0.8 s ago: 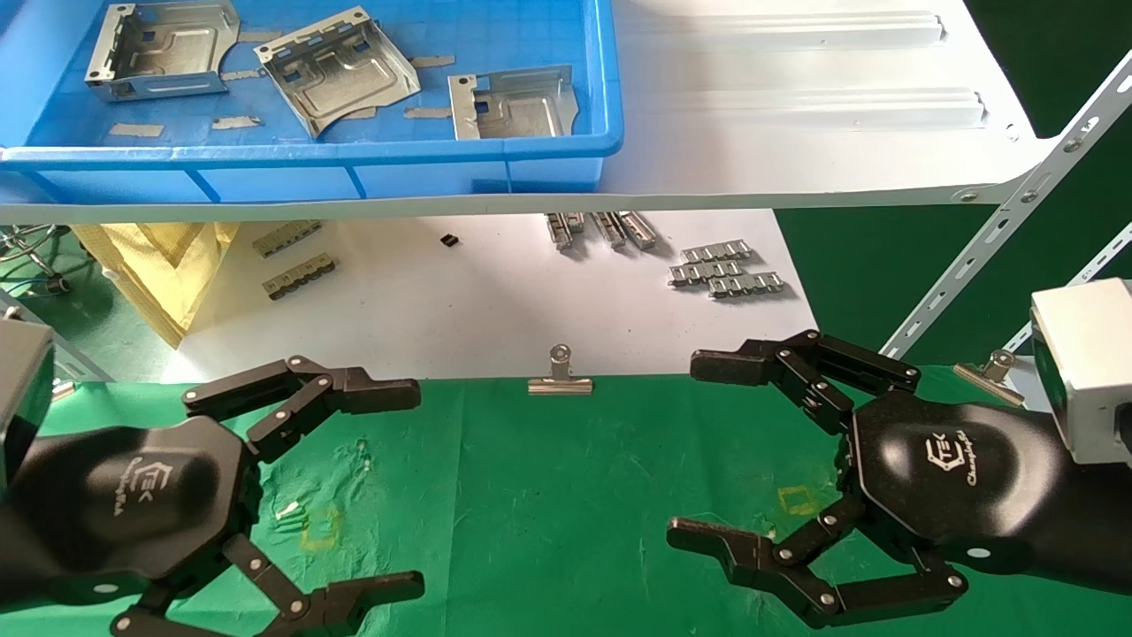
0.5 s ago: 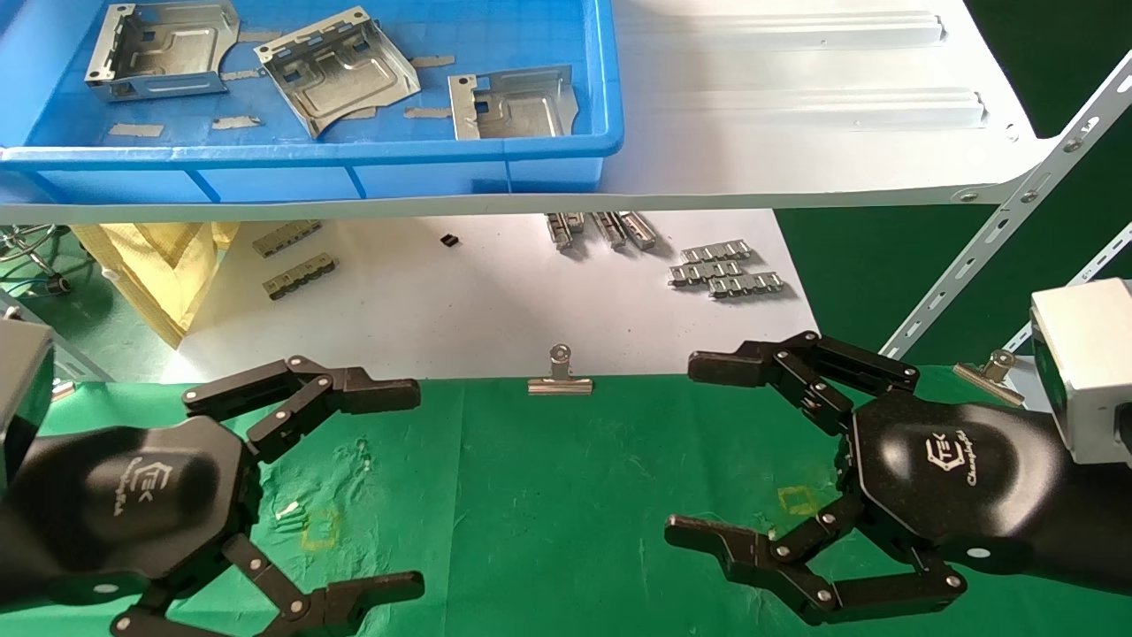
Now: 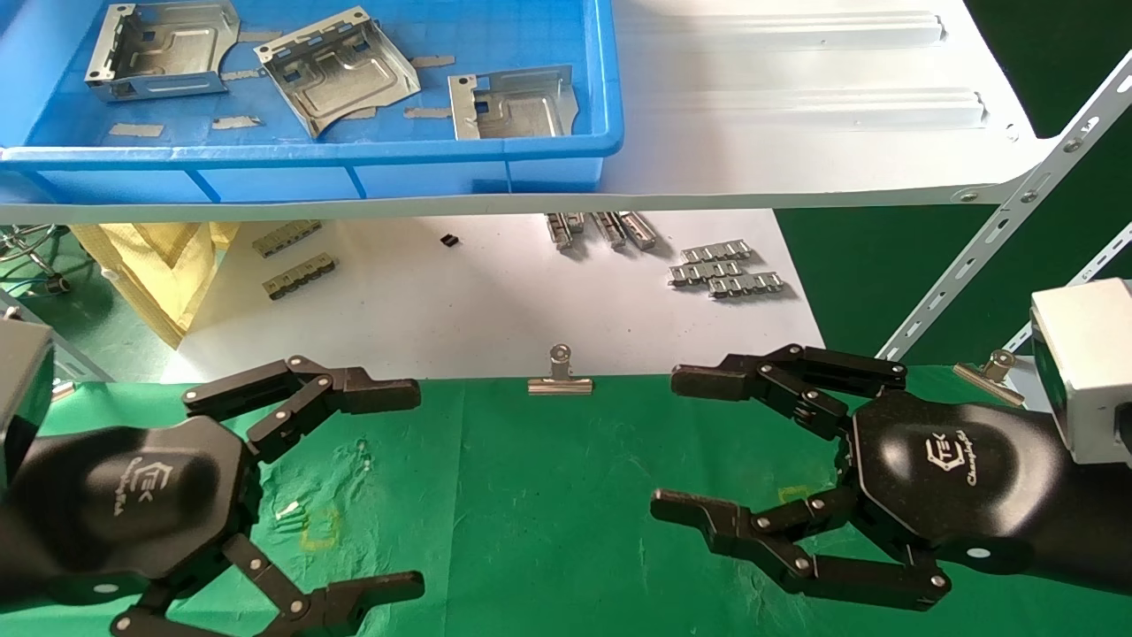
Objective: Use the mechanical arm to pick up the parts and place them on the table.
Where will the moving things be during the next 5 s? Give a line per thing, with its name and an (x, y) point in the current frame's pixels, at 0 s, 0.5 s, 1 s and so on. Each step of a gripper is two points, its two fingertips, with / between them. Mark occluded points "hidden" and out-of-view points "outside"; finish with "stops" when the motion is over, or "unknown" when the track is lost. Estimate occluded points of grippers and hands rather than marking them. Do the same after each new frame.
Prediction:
silver metal bracket: (340, 71) (340, 71) (340, 71) (340, 71) (340, 71) (341, 69) (336, 51) (330, 17) (359, 59) (364, 183) (340, 323)
robot's left gripper: (416, 565)/(414, 409) (416, 565)/(414, 409) (412, 432)/(396, 300) (380, 23)/outside (343, 32)/outside (339, 50)/(282, 4) (320, 14)/outside outside outside (351, 140)/(346, 122) (348, 406)/(348, 392)
robot's right gripper: (724, 492)/(730, 391) (712, 461)/(715, 413) (709, 442)/(710, 429) (709, 439)/(710, 432) (709, 439)/(710, 432) (709, 439)/(710, 432) (709, 445)/(711, 427) (714, 470)/(719, 406) (727, 499)/(733, 387) (735, 510)/(741, 381) (736, 511)/(741, 381)

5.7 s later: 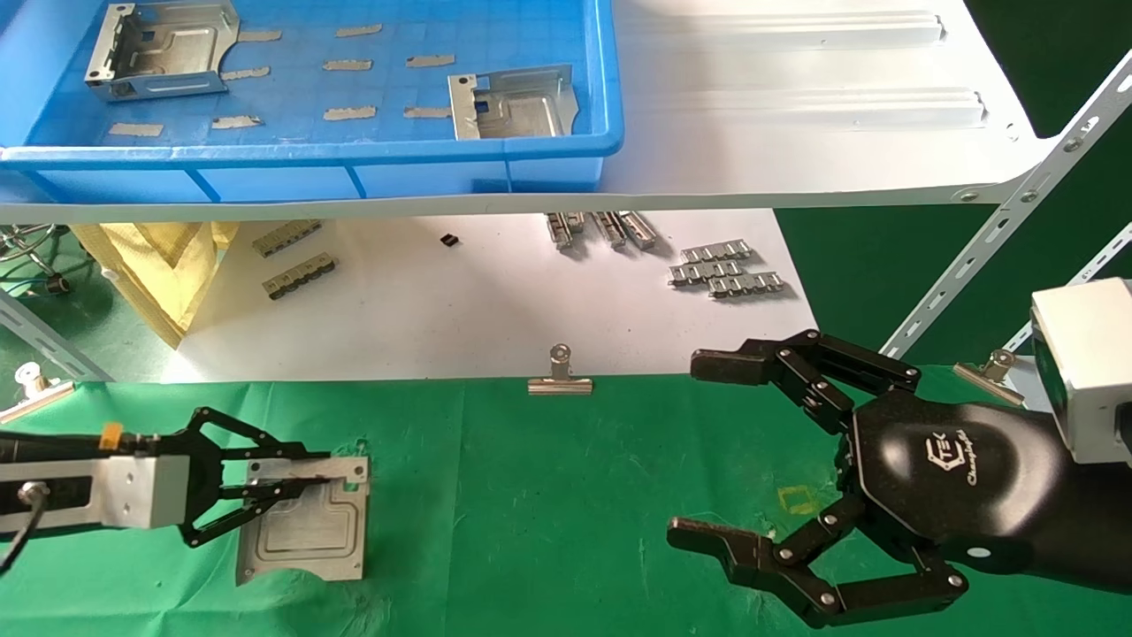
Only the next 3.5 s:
robot's left gripper: (325, 472)/(326, 458) (329, 437)/(325, 408) (321, 414)/(301, 355) (340, 426)/(317, 344) (367, 437)/(347, 342) (390, 466)/(376, 355) (410, 535)/(405, 392) (417, 579)/(417, 418)

